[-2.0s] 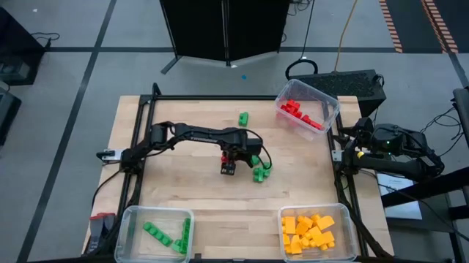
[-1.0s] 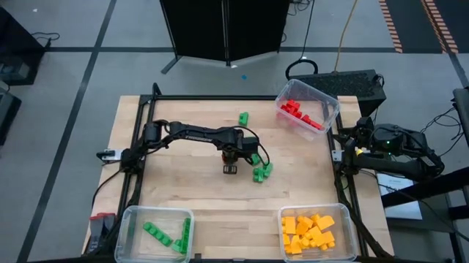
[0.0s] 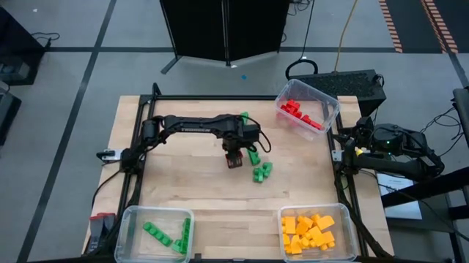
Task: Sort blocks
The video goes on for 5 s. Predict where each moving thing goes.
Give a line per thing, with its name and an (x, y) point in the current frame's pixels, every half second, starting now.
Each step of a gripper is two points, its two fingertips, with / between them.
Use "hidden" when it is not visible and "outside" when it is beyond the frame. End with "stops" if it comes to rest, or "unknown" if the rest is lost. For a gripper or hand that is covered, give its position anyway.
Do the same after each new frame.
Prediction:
red block: (234, 157) (234, 157) (233, 154) (239, 146) (266, 114) (293, 83) (296, 85) (292, 90) (292, 99) (293, 105) (295, 110)
robot's left gripper: (232, 151)/(233, 155) (236, 149)/(239, 160) (234, 146)/(235, 151) (238, 147)/(238, 148) (260, 121)/(260, 122) (292, 82)/(293, 83) (295, 83)/(295, 83) (290, 92)/(290, 93) (288, 94)/(291, 96) (290, 92)/(295, 96) (260, 125)/(259, 132)

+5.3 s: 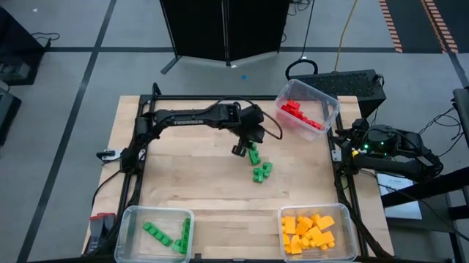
long green block: (252, 151) (254, 151) (260, 148) (259, 148) (231, 152) (190, 188) (163, 228) (166, 233) stops
robot's left gripper: (257, 138)/(254, 144) (258, 145)/(254, 150) (260, 146)/(257, 151) (257, 146)/(257, 146) (244, 143)/(244, 143) (189, 182)/(189, 182) (159, 223)/(159, 223) (152, 232)/(154, 236) (191, 187)/(194, 194) (235, 112)/(241, 115) (242, 119)/(248, 120)

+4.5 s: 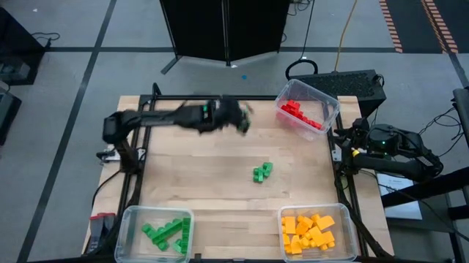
small green block: (243, 119) (243, 121) (243, 120) (243, 120) (243, 121) (243, 122) hidden hidden (245, 129) stops
robot's left gripper: (235, 112)/(241, 115) (242, 119)/(248, 120) (240, 114)/(246, 114) (240, 117)/(246, 118) (239, 120)/(242, 121) (241, 123)/(241, 123) (243, 137)/(243, 138) (261, 119)/(261, 119) (250, 122)/(257, 127) (237, 121)/(246, 128) (239, 124)/(249, 129)

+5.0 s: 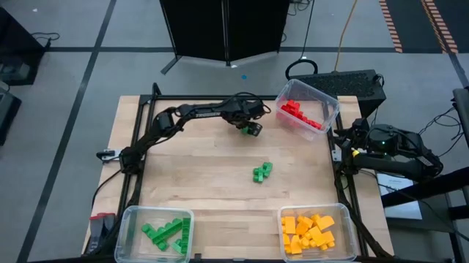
small green block: (245, 129) (247, 130) (249, 131) (219, 174) (189, 214) (173, 236) hidden hidden (177, 237) stops
robot's left gripper: (239, 124)/(249, 129) (247, 127)/(247, 127) (248, 130)/(248, 130) (229, 159)/(229, 159) (186, 222)/(186, 222) (159, 235)/(160, 237) (180, 211)/(187, 221) (247, 153)/(250, 164) (252, 159)/(256, 168) (259, 163)/(262, 173) (259, 169)/(262, 179)

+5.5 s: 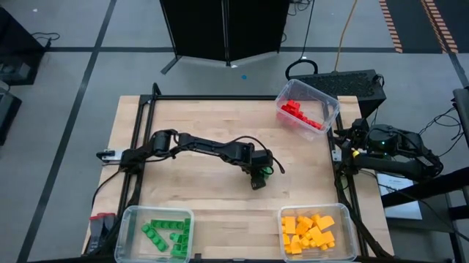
robot's left gripper: (258, 169)/(261, 176) (254, 167)/(257, 175) (231, 176)/(234, 185) (195, 219)/(201, 227) (161, 240)/(168, 246) (153, 230)/(162, 235) (150, 227)/(165, 232) (188, 170)/(202, 173) (232, 129)/(245, 130) (252, 152)/(264, 153) (262, 164)/(274, 167)

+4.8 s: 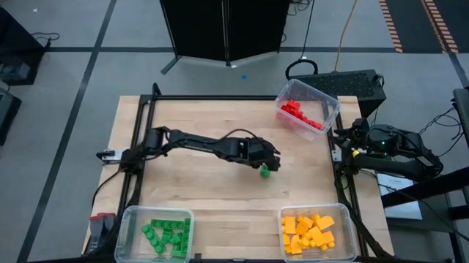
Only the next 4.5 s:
small green block: (266, 169) (266, 170) (265, 171) hidden (267, 175) (268, 175) (269, 175) hidden hidden (199, 191)
robot's left gripper: (261, 160)/(273, 163) (261, 164)/(273, 167) (260, 168)/(272, 171) (264, 169)/(268, 170) (263, 169)/(265, 170) (266, 171)/(266, 171) (277, 160)/(281, 167) (260, 168)/(263, 176) (238, 171)/(242, 179) (231, 176)/(232, 186)

